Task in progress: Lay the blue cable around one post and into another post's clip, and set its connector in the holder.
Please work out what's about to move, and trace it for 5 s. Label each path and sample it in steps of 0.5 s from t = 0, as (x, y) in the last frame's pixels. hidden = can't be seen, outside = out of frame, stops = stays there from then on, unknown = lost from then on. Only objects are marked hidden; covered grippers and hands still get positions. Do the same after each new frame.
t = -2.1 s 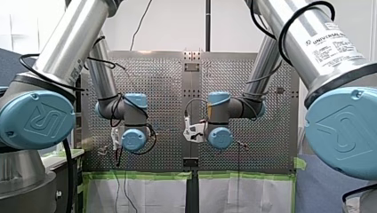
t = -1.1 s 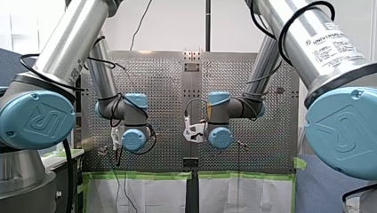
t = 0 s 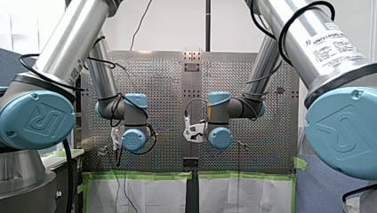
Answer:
blue cable: (125, 168) (125, 168) (129, 169) (130, 170) (130, 170) (130, 171) (131, 167) (131, 162) (127, 154) (124, 147) (113, 139)
robot's left gripper: (148, 130) (148, 130) (150, 133) (149, 136) (149, 136) (150, 137) (154, 127) (147, 118) (142, 109) (138, 93) (126, 84)
robot's right gripper: (204, 126) (204, 126) (204, 127) (204, 127) (200, 131) (200, 132) (199, 121) (196, 97) (193, 75) (188, 67) (182, 62)

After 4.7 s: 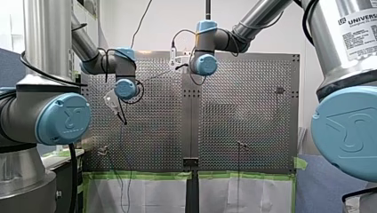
blue cable: (121, 144) (107, 135) (99, 129) (96, 123) (94, 117) (93, 117) (94, 117) (95, 117) (102, 118) (104, 119) (106, 120)
robot's left gripper: (135, 89) (121, 78) (110, 65) (101, 53) (103, 49) (104, 46) (104, 52) (102, 55) (106, 66) (106, 71) (109, 75)
robot's right gripper: (186, 65) (177, 64) (170, 62) (167, 60) (164, 64) (165, 63) (167, 68) (169, 54) (170, 43) (172, 43) (172, 55)

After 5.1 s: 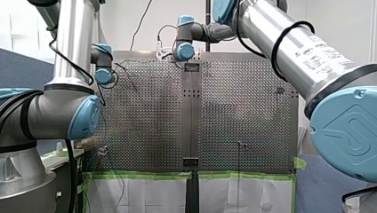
blue cable: (106, 121) (108, 120) (110, 119) (112, 118) (112, 113) (115, 110) (119, 107) (123, 105) (128, 104) (133, 103) (138, 102)
robot's left gripper: (110, 78) (111, 81) (113, 83) (111, 84) (111, 84) (113, 90) stops
robot's right gripper: (172, 57) (174, 67) (178, 77) (185, 85) (196, 93) (206, 100) (218, 109) (229, 116) (231, 130) (241, 153) (255, 160)

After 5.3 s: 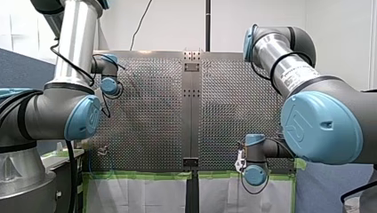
blue cable: (141, 101) (146, 99) (149, 96) (151, 95) (151, 98) (150, 102) (149, 107) (150, 107) (152, 105) (153, 104) (155, 104)
robot's left gripper: (115, 90) (116, 90) (117, 90) (117, 91) (117, 91) (115, 89) (112, 91) (109, 95) (108, 98) (110, 99) (111, 108)
robot's right gripper: (263, 165) (274, 173) (282, 166) (284, 157) (275, 156) (269, 154) (261, 155) (255, 154) (261, 155) (273, 158) (276, 165)

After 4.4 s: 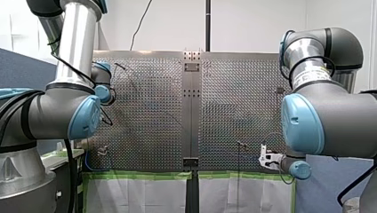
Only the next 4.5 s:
robot's left gripper: (109, 99) (110, 104) (110, 115) (102, 111) (98, 121) (97, 131) (93, 138) (92, 134) (104, 124) (105, 120)
robot's right gripper: (270, 156) (277, 165) (274, 166) (273, 166) stops

